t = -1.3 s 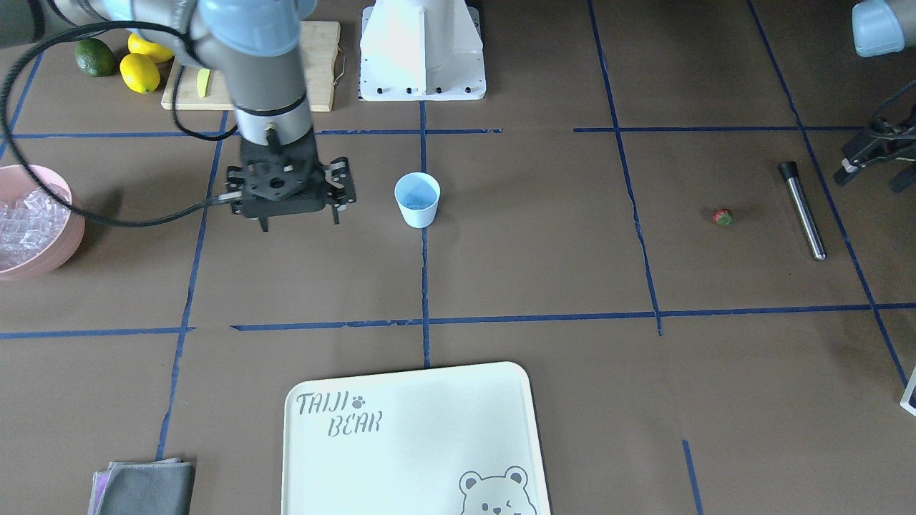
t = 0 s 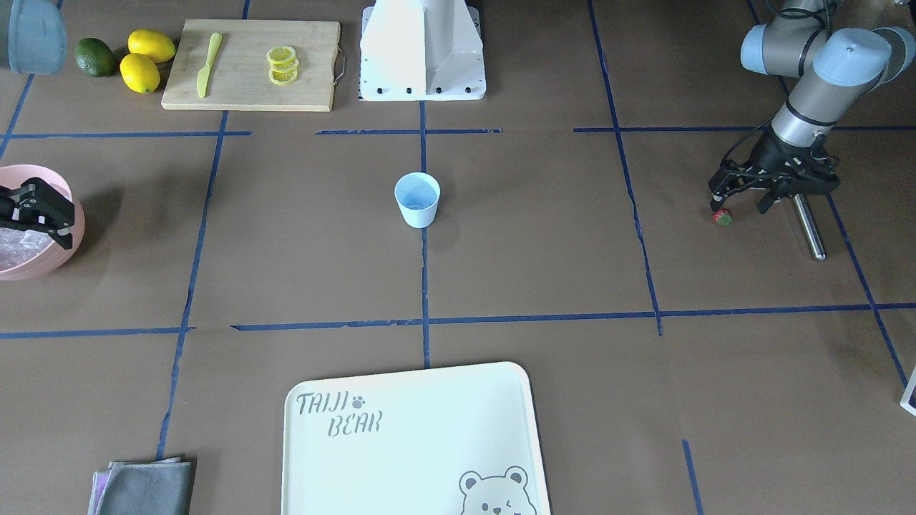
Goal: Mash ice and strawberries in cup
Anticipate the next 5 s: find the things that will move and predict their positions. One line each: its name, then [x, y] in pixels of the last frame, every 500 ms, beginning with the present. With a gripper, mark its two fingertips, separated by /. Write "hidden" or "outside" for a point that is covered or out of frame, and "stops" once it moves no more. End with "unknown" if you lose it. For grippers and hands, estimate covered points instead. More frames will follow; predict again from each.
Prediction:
red strawberry: [723, 216] [723, 216] [723, 216] [723, 216] [710, 208] [670, 195] [565, 175] [512, 178] [459, 181] [411, 183] [416, 187]
robot's left gripper: [755, 213]/[711, 211] [742, 215]/[700, 213] [736, 220]/[696, 218] [732, 221]/[700, 219] [719, 217]/[704, 216] [680, 203]/[664, 203] [561, 176]/[543, 178] [467, 179]/[449, 182] [420, 192]/[402, 194] [415, 185]/[397, 187] [423, 186]/[405, 188]
robot's right gripper: [68, 245]/outside [48, 244]/outside [44, 244]/outside [45, 242]/outside [34, 241]/outside outside outside outside outside stops

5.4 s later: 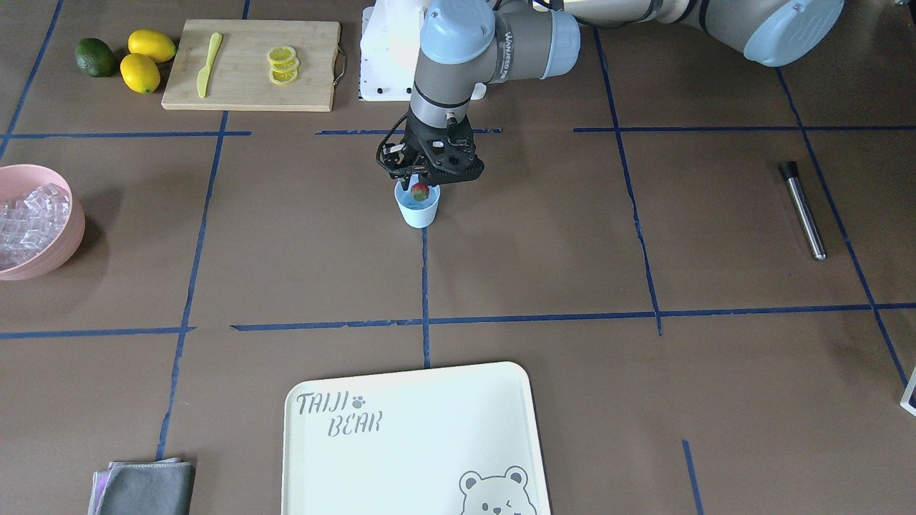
robot's left gripper: [424, 184]/[403, 187] [440, 176]/[390, 182] [498, 166]/[444, 170] [623, 185]/[566, 184] [782, 200]/[723, 194] [850, 190]/[795, 186] [859, 208]/[813, 208] [850, 223]/[807, 226] [826, 227]/[784, 230] stops

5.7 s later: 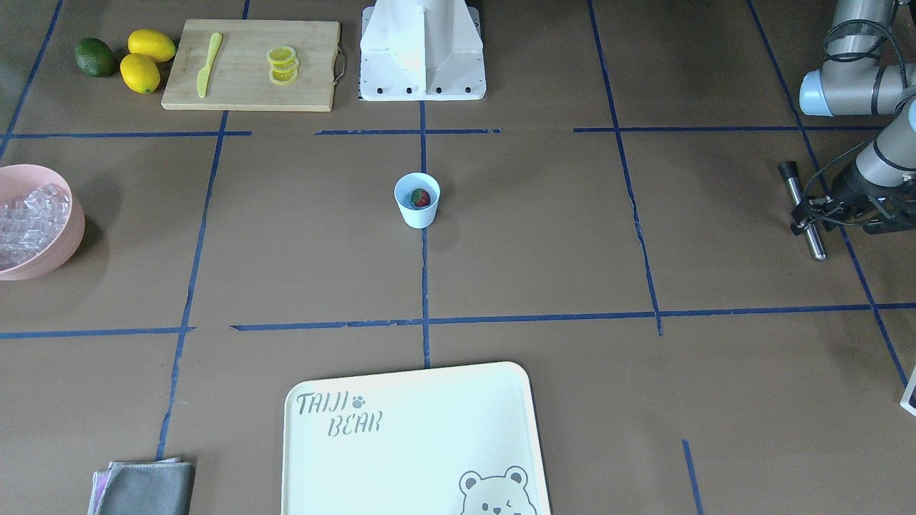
steel muddler with black tip: [803, 210] [802, 210] [795, 207] [784, 191] [764, 174] [676, 173] [587, 172] [526, 159] [483, 138] [442, 119] [425, 123]
robot's left gripper: [820, 231]/[790, 234] [807, 233]/[794, 235] [799, 233]/[784, 232] [793, 231]/[775, 226] [778, 195]/[758, 184] [712, 165]/[692, 151] [581, 185]/[566, 169] [540, 174]/[526, 157] [465, 129]/[451, 115] [438, 118]/[426, 105] [421, 125]/[408, 111]

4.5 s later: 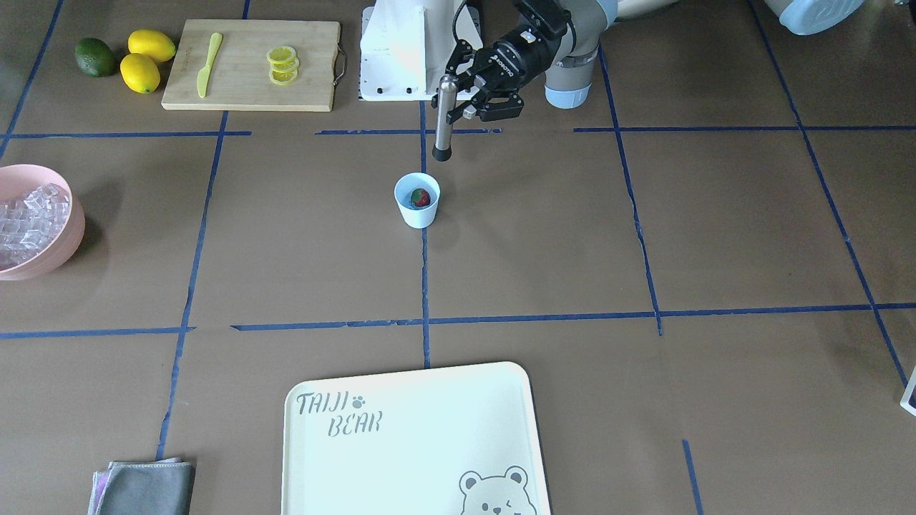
steel muddler with black tip: [444, 119] [426, 123] [418, 133] [415, 146] [413, 157] [417, 172] [419, 181] [421, 182] [423, 181] [425, 179] [468, 193]
robot's left gripper: [440, 119]/[428, 105] [422, 125]/[410, 111] [410, 134]/[397, 120] [410, 146]/[397, 132] [408, 156]/[395, 143] [412, 170]/[399, 157] [414, 179]/[402, 166] [415, 182]/[403, 169] [416, 183]/[403, 170] [423, 183]/[410, 169] [454, 193]/[440, 178]

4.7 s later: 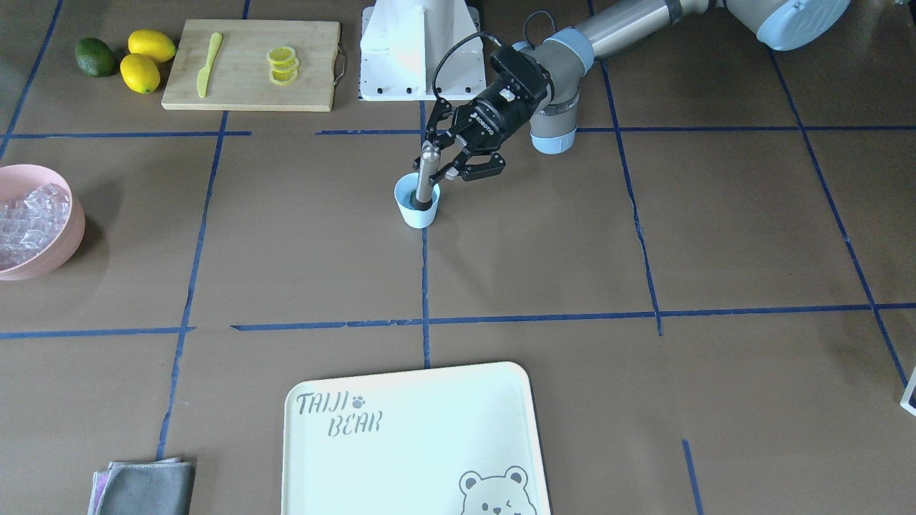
steel muddler with black tip: [426, 179] [505, 206] [584, 232] [674, 235] [766, 215] [778, 210] [793, 205] [819, 208] [823, 212] [819, 217] [815, 222]
robot's left gripper: [431, 184]/[417, 169] [487, 214]/[473, 198] [591, 261]/[578, 248] [718, 269]/[707, 261] [776, 241]/[767, 238] [786, 231]/[775, 230] [810, 229]/[797, 228] [831, 229]/[817, 229] [830, 239]/[816, 239] [851, 238]/[818, 240] [862, 233]/[813, 231]

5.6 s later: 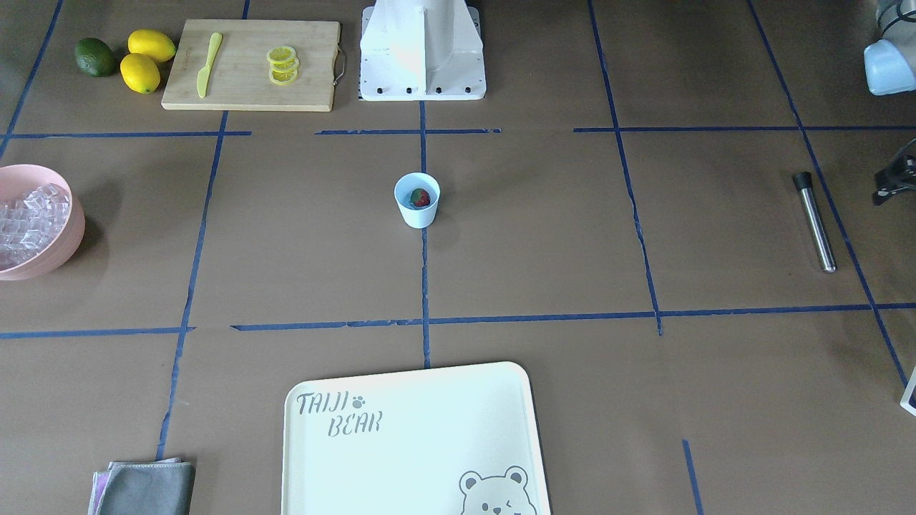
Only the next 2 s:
robot's left gripper: outside/[915, 187] outside stops

